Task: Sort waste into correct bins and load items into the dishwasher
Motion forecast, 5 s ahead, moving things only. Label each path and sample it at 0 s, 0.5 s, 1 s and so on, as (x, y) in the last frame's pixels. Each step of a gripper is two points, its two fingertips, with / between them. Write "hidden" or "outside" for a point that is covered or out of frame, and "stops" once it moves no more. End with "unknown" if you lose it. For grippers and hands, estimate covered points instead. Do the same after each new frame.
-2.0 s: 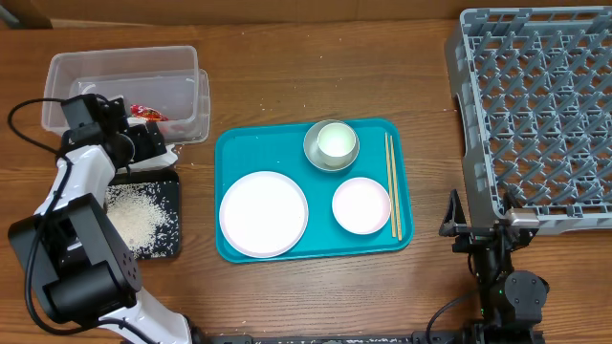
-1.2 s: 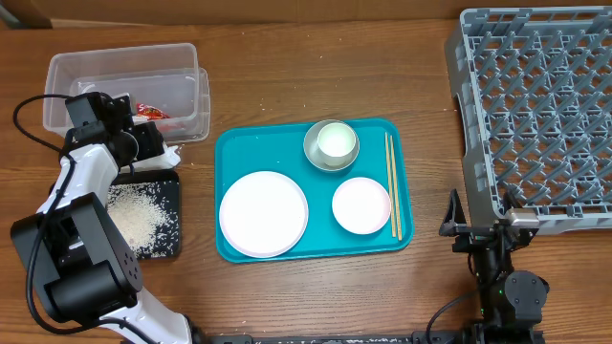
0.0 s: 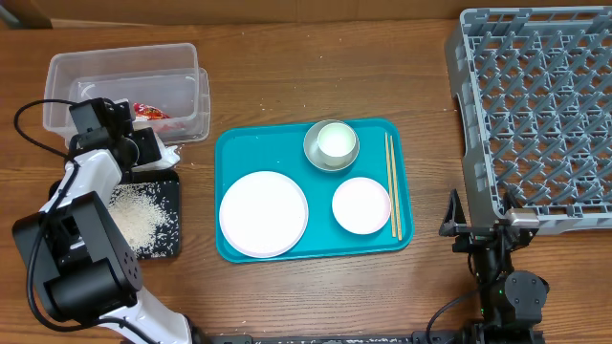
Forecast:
crumpled white napkin: (152, 157) (158, 153) (129, 107) (111, 67) (128, 88) (138, 101) stops
robot's left gripper: (132, 149)/(155, 143) (147, 149)/(147, 149) (102, 96)/(103, 96) (85, 63)/(85, 63) (85, 87)/(132, 77) (124, 104)/(124, 104) (132, 114)/(132, 114) (135, 120)/(135, 120) (130, 116)/(130, 116) (94, 90)/(113, 86) (51, 124)/(102, 101)

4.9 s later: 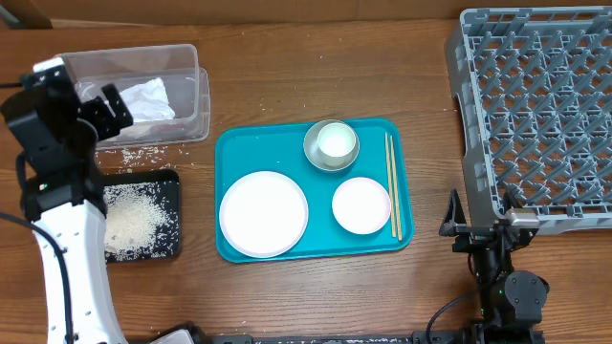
robot's left gripper: (57, 107)/(111, 89) (40, 164)/(81, 128) stops
robot's right gripper: (454, 191)/(505, 192) (454, 191)/(505, 192) (422, 206)/(453, 190) (427, 230)/(426, 207) (426, 171)/(463, 181) (343, 184)/(394, 176) (327, 204)/(359, 200) (321, 212)/(345, 209) (344, 218)/(346, 218) (364, 172)/(364, 172) (593, 65)/(593, 65)

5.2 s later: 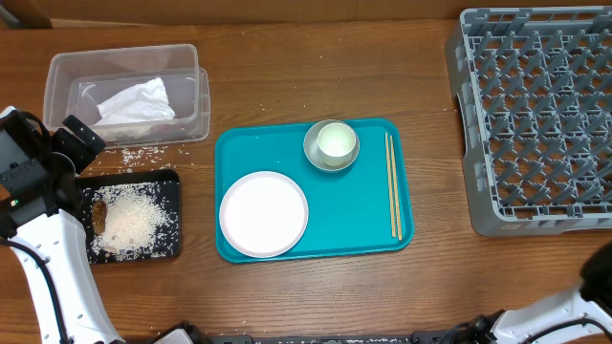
robot's right gripper: outside outside outside outside outside outside outside outside (384, 89)/(413, 96) (307, 147)/(329, 142) (313, 147)/(325, 144)

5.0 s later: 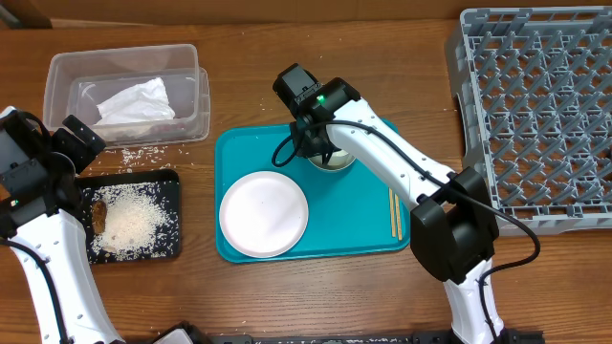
white cup: (336, 142) (338, 141) hidden hidden (606, 42) (606, 59) (607, 64) (606, 64) (608, 79) (608, 93) (609, 94)
robot's right gripper: (313, 147)/(325, 144) (321, 149)/(322, 149) (407, 30)/(407, 30) outside outside outside outside outside outside outside (608, 53)/(609, 54)

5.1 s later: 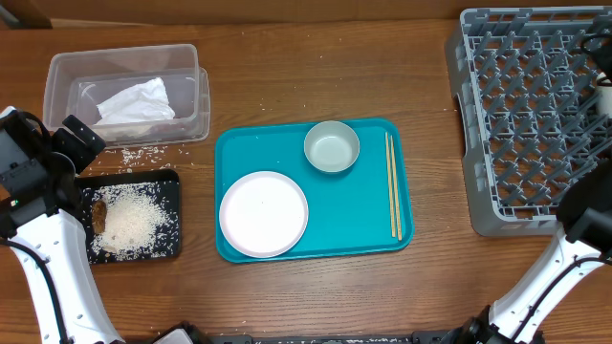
grey bowl: (331, 147) (331, 147) (331, 147) (331, 147) (331, 147) (331, 147) (331, 147) (331, 147) (335, 140) (398, 105) (582, 82)
robot's right gripper: outside outside outside outside outside (393, 59)/(415, 59) (289, 125)/(325, 117) (291, 151)/(316, 144) (313, 160)/(314, 160) (364, 83)/(365, 83) (586, 71)/(586, 71)

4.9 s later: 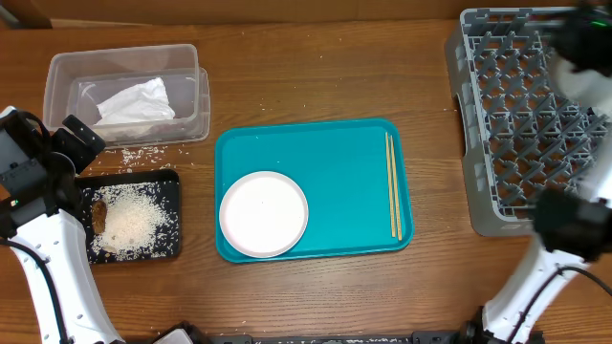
grey bowl: (581, 76) (585, 107) (584, 119) (592, 151) (599, 172) (600, 171) (599, 174) (595, 179) stops
robot's right gripper: (567, 53)/(567, 53) (601, 95)/(601, 95) (593, 101)/(593, 101) outside outside outside outside outside (414, 130)/(436, 134) (380, 175)/(399, 174) (378, 169)/(395, 169)

